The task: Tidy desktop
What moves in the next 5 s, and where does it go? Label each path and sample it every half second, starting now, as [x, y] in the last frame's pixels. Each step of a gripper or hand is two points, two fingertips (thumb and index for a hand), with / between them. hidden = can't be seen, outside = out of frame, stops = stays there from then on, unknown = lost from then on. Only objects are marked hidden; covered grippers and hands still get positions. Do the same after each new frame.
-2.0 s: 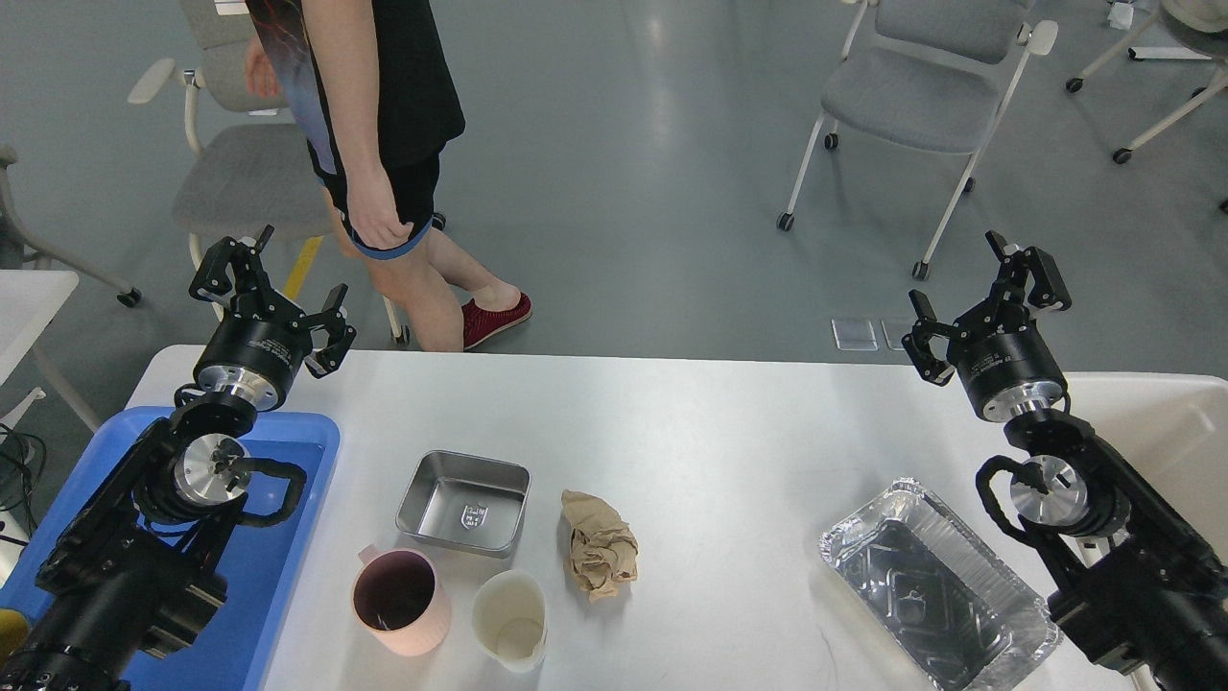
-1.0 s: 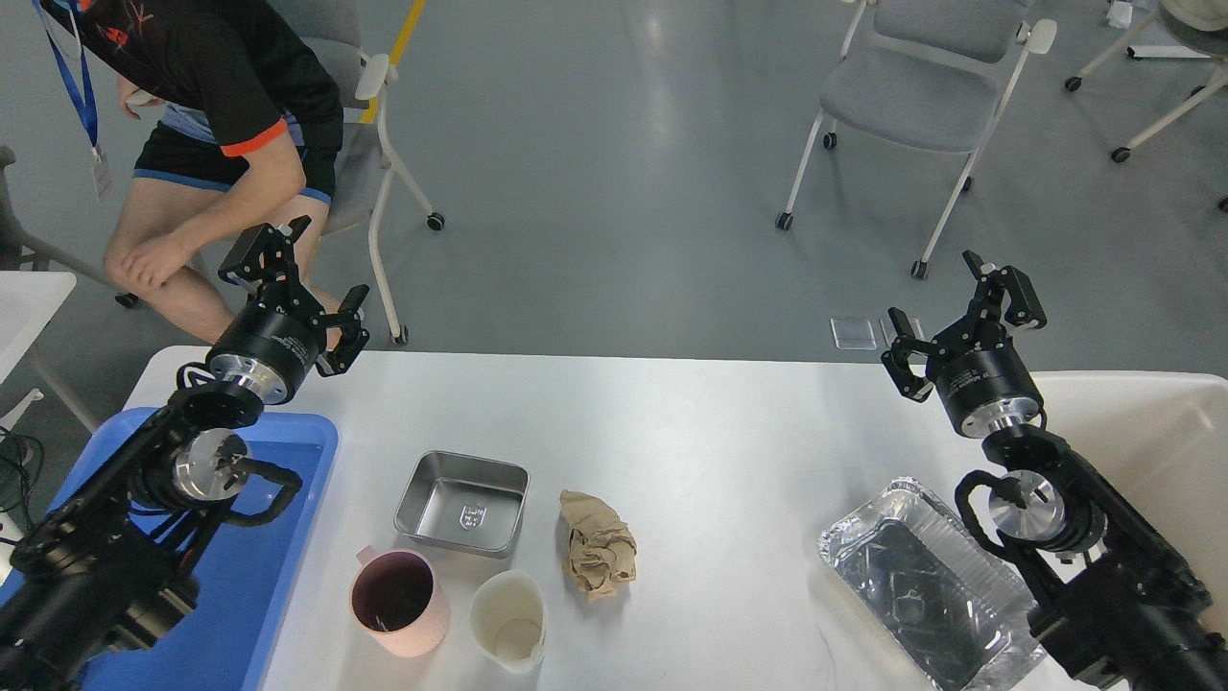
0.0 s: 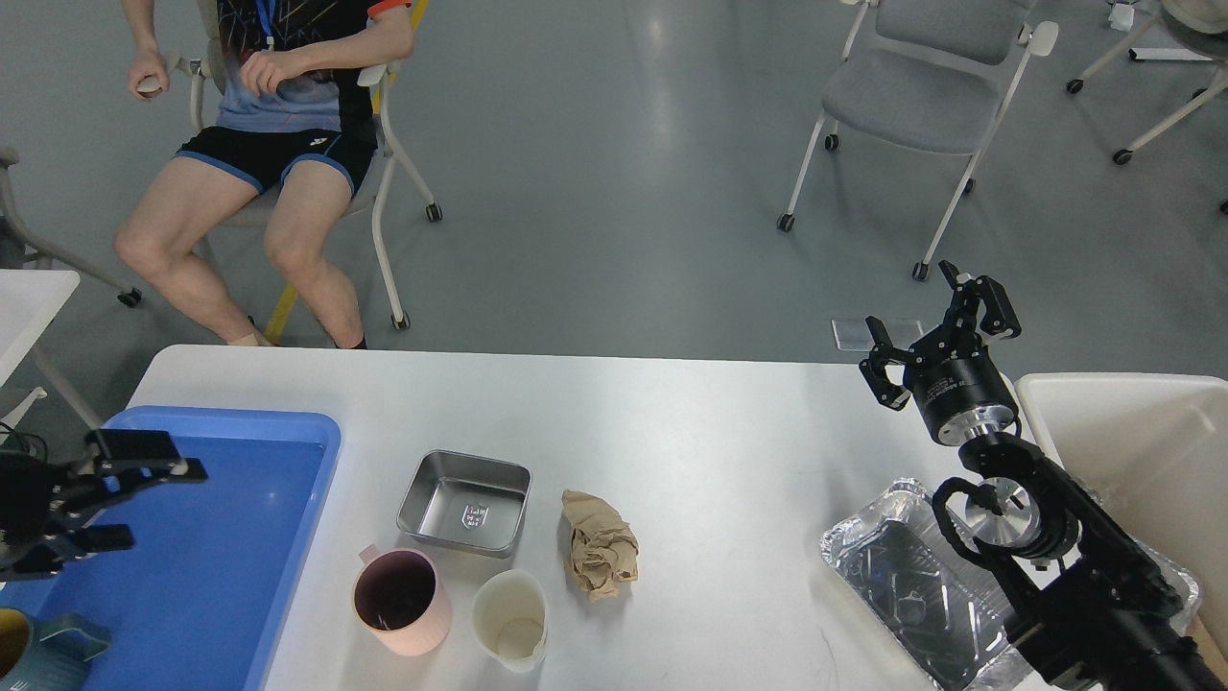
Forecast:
pink mug: [401, 601] [401, 601] [401, 601] [402, 601] [405, 604] [373, 590] [270, 560] [168, 564] [147, 629] [140, 645] [138, 654]
grey wheeled chair: [290, 154] [292, 157] [283, 166] [275, 174] stops
hand on the left: [163, 83]/[148, 96] [163, 94]/[146, 106] [147, 117]/[132, 130] [133, 135]/[116, 147] [129, 136]/[113, 145] [119, 108]/[102, 116] [121, 113]/[104, 122] [126, 139]/[111, 150] stops
hand on the right: [244, 69]/[248, 90] [253, 86]/[255, 107] [245, 107]/[246, 129] [242, 120]/[242, 145] [242, 125]/[242, 148] [242, 123]/[240, 146] [241, 124]/[239, 147] [240, 128]/[238, 151] [246, 118]/[246, 145] [254, 103]/[259, 135] [248, 86]/[255, 117]
robot's left gripper: [188, 469]/[117, 530] [355, 551]/[288, 590] [397, 582]/[333, 617] [386, 592]/[337, 621] [367, 621]/[362, 625] [363, 618]/[363, 618] [163, 465]/[163, 465] [123, 543]/[123, 543] [76, 686]/[76, 686] [88, 682]/outside [132, 620]/[47, 683]
robot's right gripper: [941, 256]/[875, 308] [938, 264]/[873, 315] [942, 266]/[876, 317] [944, 276]/[880, 326] [944, 277]/[880, 327] [944, 278]/[880, 328] [944, 280]/[880, 330] [940, 281]/[877, 331] stops

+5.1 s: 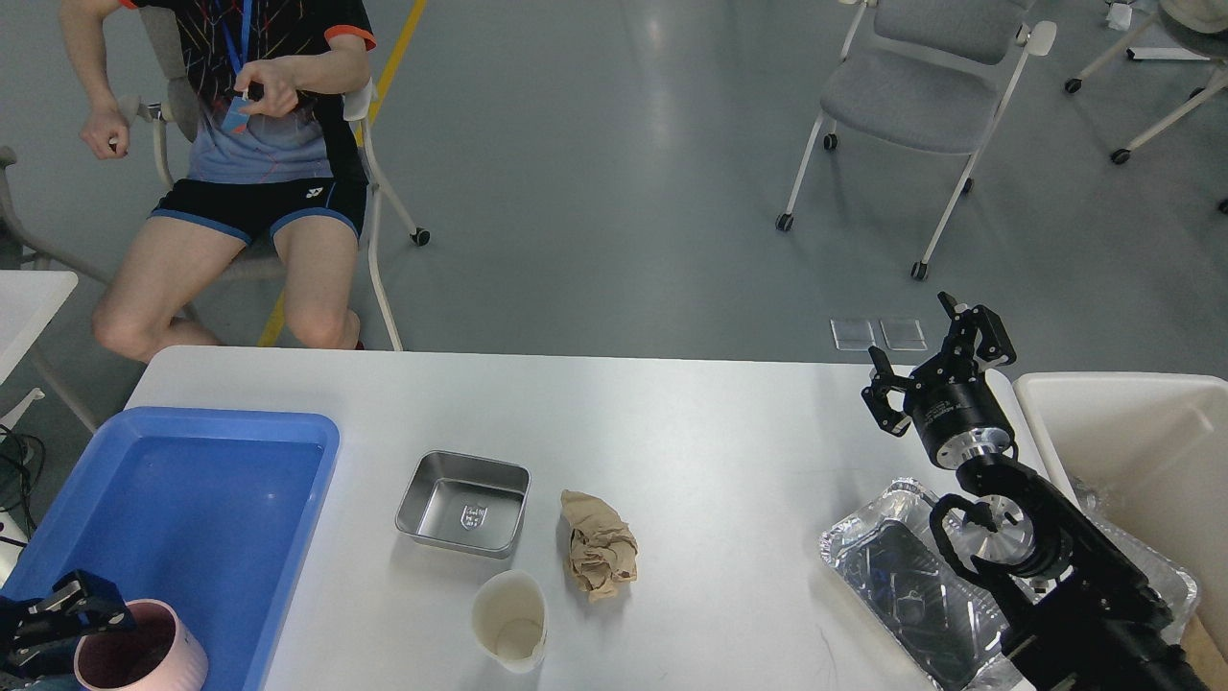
small stainless steel container: [464, 503] [464, 503] [464, 503] [466, 503] [470, 503] [464, 481] [347, 425] [147, 335] [139, 394] [135, 455] [170, 503]
hand on the left: [127, 144]/[111, 152] [127, 144]/[111, 152] [127, 144]/[111, 152] [108, 148]/[103, 158] [57, 149]/[70, 162] [6, 156]/[38, 169] [2, 170]/[21, 193] [0, 182]/[8, 211] [0, 190]/[11, 218] [0, 198]/[15, 225] [0, 201]/[22, 225]
hand on the right: [240, 83]/[246, 111] [90, 23]/[53, 27] [82, 7]/[58, 2] [97, 13]/[74, 4] [104, 28]/[84, 12] [104, 104]/[75, 87] [88, 144]/[54, 150] [71, 165]/[35, 183] [75, 166]/[40, 185] [80, 167]/[45, 188] [97, 170]/[63, 185]
robot's left gripper: [136, 607]/[53, 670] [24, 440]/outside [148, 380]/[71, 428] [390, 432]/[325, 455] [447, 484]/[404, 499] [421, 513]/[421, 513] [386, 489]/[386, 489] [104, 378]/[104, 378] [6, 363]/[6, 363] [74, 509]/[74, 510] [148, 562]/[138, 573]
robot's right gripper: [938, 289]/[875, 338] [919, 287]/[857, 336] [917, 286]/[855, 335] [917, 293]/[855, 342] [920, 295]/[858, 344] [922, 304]/[861, 352] [920, 304]/[860, 353] [914, 302]/[854, 350] [902, 306]/[843, 354] stops

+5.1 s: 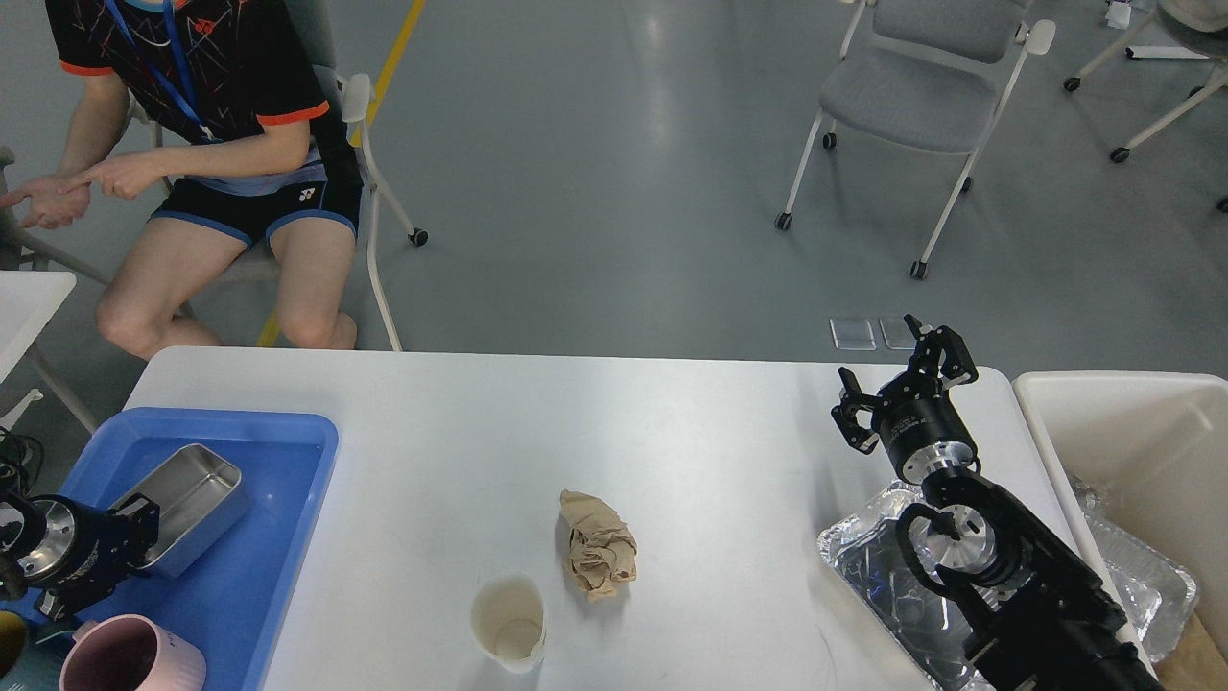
hand on the left: [0, 202]/[23, 225] [15, 207]/[27, 232] [64, 190]/[76, 212] [121, 152]/[139, 163] [153, 140]/[172, 151] [164, 145]/[173, 163] [161, 152]/[159, 174] [116, 145]/[143, 172] [93, 135]/[136, 161] [37, 83]/[79, 108] [40, 77]/[78, 105]
hand on the right: [100, 171]/[65, 184] [54, 186]/[1, 211] [118, 177]/[123, 202] [172, 133]/[176, 159] [192, 120]/[198, 143] [189, 127]/[196, 150] [176, 133]/[189, 153] [147, 127]/[178, 144] [149, 130]/[162, 144] [127, 9]/[107, 17] [151, 46]/[169, 75]
robot's left gripper: [151, 560]/[134, 579] [155, 522]/[105, 585] [167, 519]/[115, 590] [167, 519]/[115, 590] [167, 519]/[115, 590] [167, 518]/[115, 589] [140, 484]/[88, 557] [275, 258]/[283, 335] [313, 183]/[368, 246] [274, 240]/[339, 293] [301, 268]/[363, 318]
robot's right gripper: [905, 312]/[845, 360] [902, 311]/[843, 359] [902, 311]/[842, 359] [901, 311]/[842, 359] [902, 311]/[842, 359] [901, 311]/[842, 359] [900, 310]/[841, 358] [894, 305]/[835, 353] [897, 301]/[838, 349] [909, 275]/[894, 344] [1045, 400]/[1079, 477]

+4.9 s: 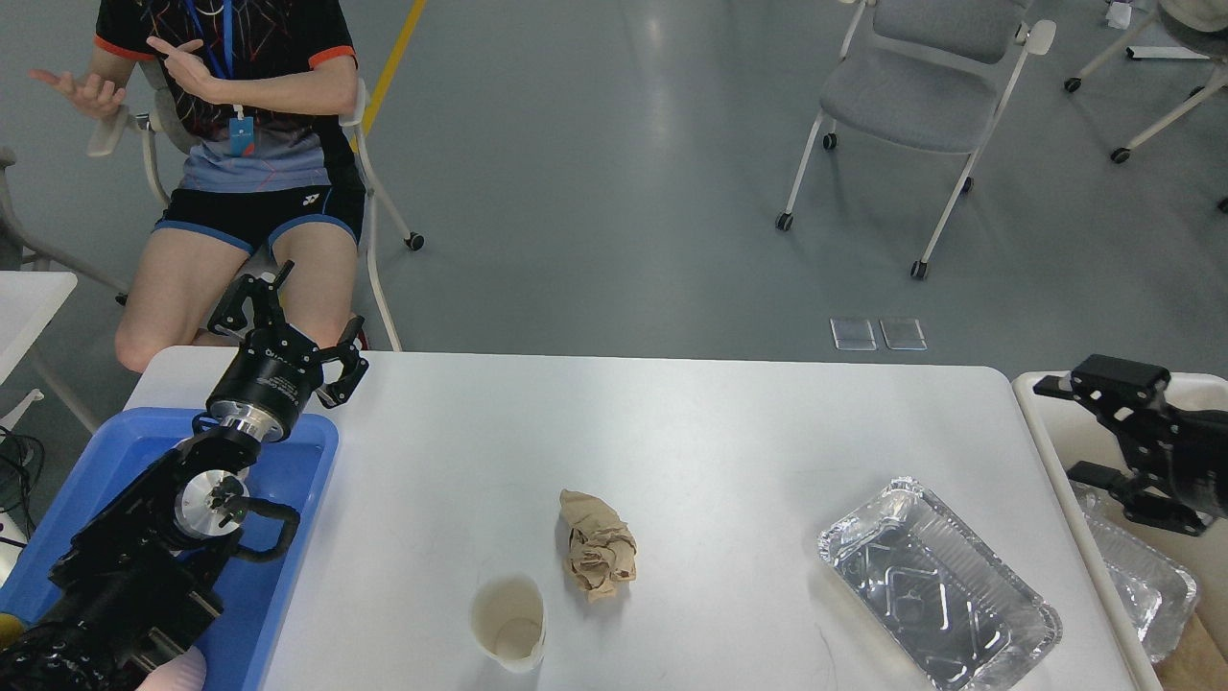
aluminium foil tray: [938, 587] [938, 587] [938, 587] [936, 590] [921, 606] [875, 501] [749, 418] [666, 387] [638, 396] [631, 401] [630, 403]
hand on the left: [33, 73]/[73, 102] [81, 98]/[110, 123] [129, 123]/[148, 145] [159, 108]/[176, 125] [165, 121]/[184, 134] [154, 128]/[173, 144] [146, 130]/[164, 149] [89, 120]/[116, 135] [179, 149]/[176, 172] [204, 145]/[193, 168] [205, 127]/[192, 149]
hand on the right: [150, 40]/[169, 69] [160, 82]/[169, 108] [171, 124]/[169, 148] [196, 113]/[192, 134] [196, 121]/[196, 144] [174, 117]/[192, 140] [184, 123]/[197, 144] [161, 116]/[172, 135] [173, 140]/[192, 155] [197, 138]/[211, 161] [194, 125]/[203, 150]
robot's left gripper: [293, 264]/[355, 314] [329, 298]/[386, 348] [326, 328]/[381, 377] [322, 332]/[377, 381] [309, 342]/[364, 391] [305, 352]/[359, 400] [293, 359]/[348, 408] [342, 381]/[385, 435] [389, 361]/[394, 430] [274, 457]/[227, 523] [376, 478]/[323, 520]
robot's right gripper: [1016, 373]/[1043, 448] [1091, 575]/[1156, 652] [980, 613]/[1038, 675] [973, 657]/[973, 657] [991, 635]/[991, 635] [942, 515]/[942, 515] [823, 418]/[823, 418] [734, 381]/[734, 381] [708, 393]/[708, 393] stops

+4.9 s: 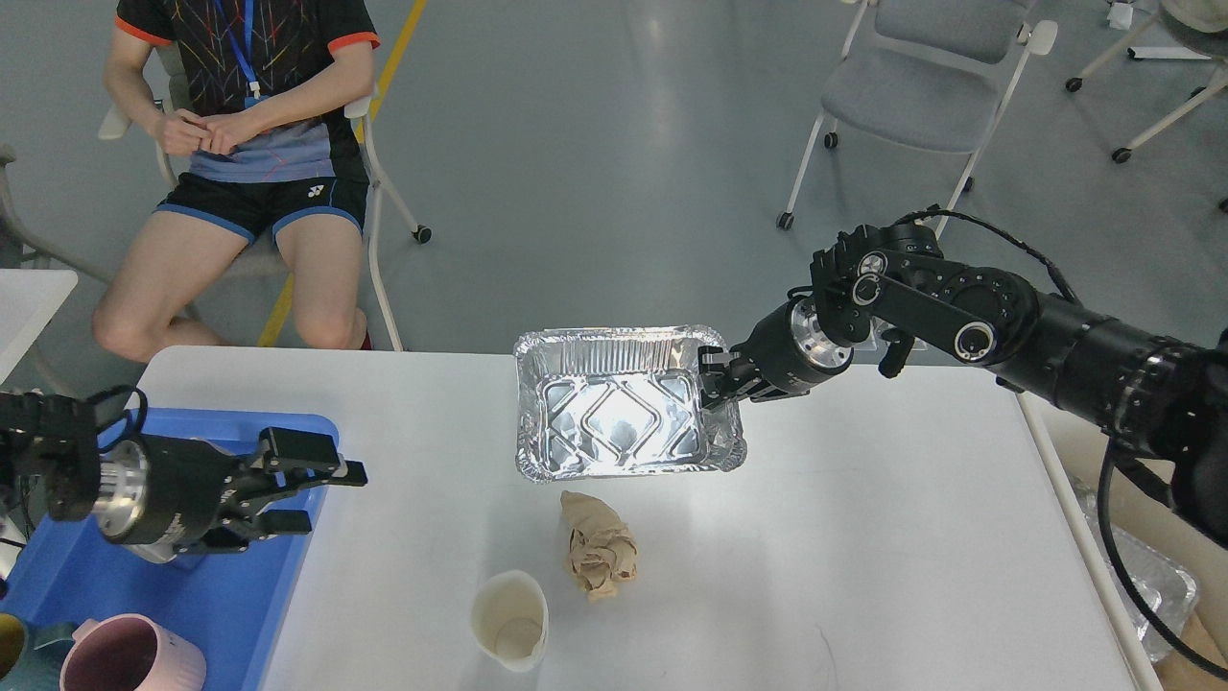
white paper cup: [510, 620] [509, 620] [509, 620] [494, 599] [440, 528] [330, 295] [425, 232] [573, 341] [619, 410] [641, 425] [648, 428]
hand on the left: [205, 127]/[192, 150] [203, 127]/[190, 148] [200, 127]/[188, 146] [147, 167]/[130, 187] [119, 191]/[106, 212] [149, 277]/[153, 302] outside [184, 211]/[207, 240] [181, 202]/[207, 232] [180, 204]/[207, 235] [182, 194]/[210, 224]
hand on the right: [194, 125]/[203, 150] [192, 123]/[198, 150] [190, 121]/[193, 150] [144, 154]/[147, 187] [123, 187]/[120, 214] [165, 273]/[158, 302] [223, 225]/[212, 245] [200, 208]/[176, 224] [189, 196]/[163, 215] [196, 198]/[169, 221] [197, 185]/[170, 208]
robot's left gripper: [332, 467]/[280, 514] [486, 560]/[430, 586] [481, 604]/[442, 619] [462, 602]/[462, 602] [406, 523]/[406, 523] [285, 271]/[285, 271] [367, 228]/[366, 230] [559, 329]/[536, 357] [596, 290]/[558, 337] [509, 274]/[463, 309] [306, 344]/[250, 376]

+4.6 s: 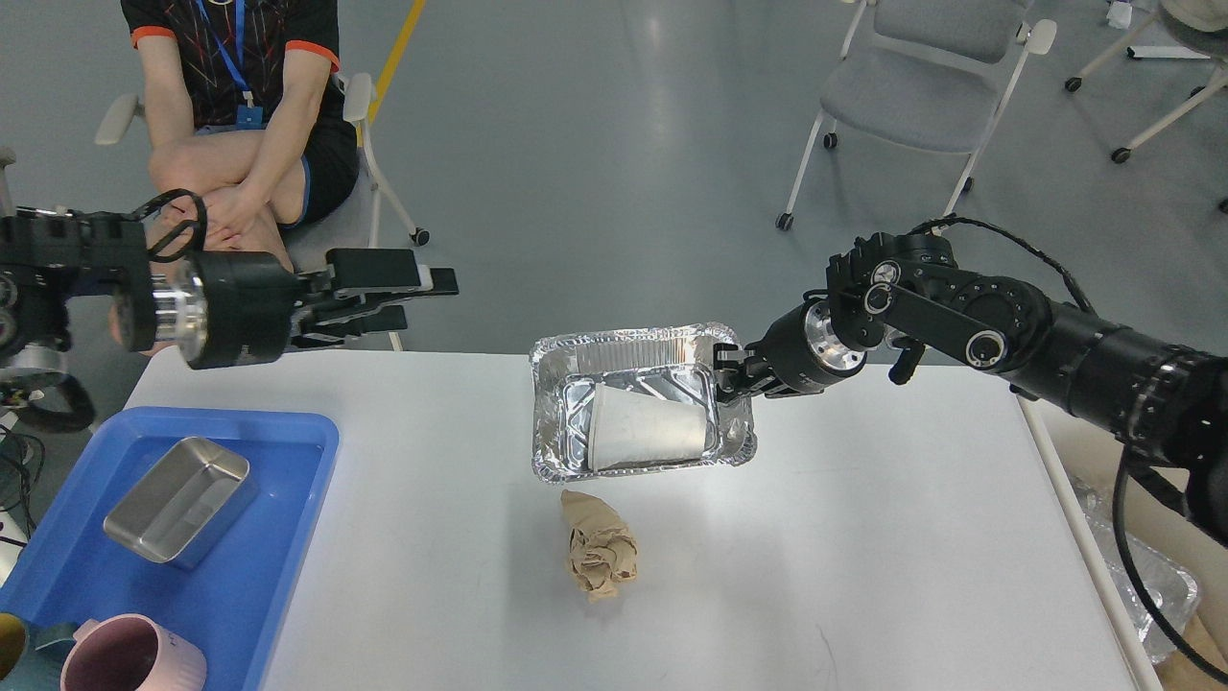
aluminium foil tray: [643, 401] [647, 402] [652, 403] [658, 405] [665, 410] [667, 412] [669, 414] [670, 415] [664, 423] [643, 422] [619, 422]
white paper cup: [645, 426] [648, 428] [652, 430] [656, 432] [658, 435] [650, 443] [649, 445] [645, 444] [638, 455] [617, 453] [592, 453]
crumpled brown paper: [599, 543] [599, 543] [599, 543] [599, 543] [599, 543] [605, 548] [610, 551] [522, 504] [373, 370] [367, 233] [396, 124]
hand on the left: [180, 205]/[207, 236] [182, 191]/[211, 221] [184, 176]/[215, 207] [192, 184]/[226, 215] [190, 184]/[223, 215] [190, 184]/[223, 215] [190, 184]/[223, 215] [188, 184]/[221, 215] [190, 184]/[222, 215] [195, 190]/[226, 219] [199, 195]/[228, 222]
hand on the right: [198, 200]/[171, 223] [197, 181]/[170, 204] [196, 163]/[169, 186] [203, 173]/[178, 194] [202, 173]/[175, 194] [202, 173]/[175, 194] [202, 173]/[175, 194] [200, 171]/[173, 192] [201, 173]/[174, 194] [205, 178]/[180, 199] [207, 184]/[186, 203]
robot's left gripper: [453, 280]/[406, 313] [313, 378]/[257, 410] [494, 498]/[442, 524] [566, 497]/[516, 523] [603, 510]/[551, 544] [626, 525]/[594, 545] [608, 565]/[608, 565] [543, 511]/[543, 511] [379, 418]/[378, 418] [360, 185]/[359, 186] [413, 132]/[410, 135]
robot's right gripper: [715, 393]/[715, 393] [716, 397]/[716, 397] [722, 397]/[722, 397] [731, 398]/[731, 398] [737, 398]/[737, 398] [738, 399]/[738, 399] [739, 399]/[739, 399] [740, 401]/[740, 401] [737, 407]/[737, 407] [708, 404]/[708, 404] [692, 408]/[692, 408]

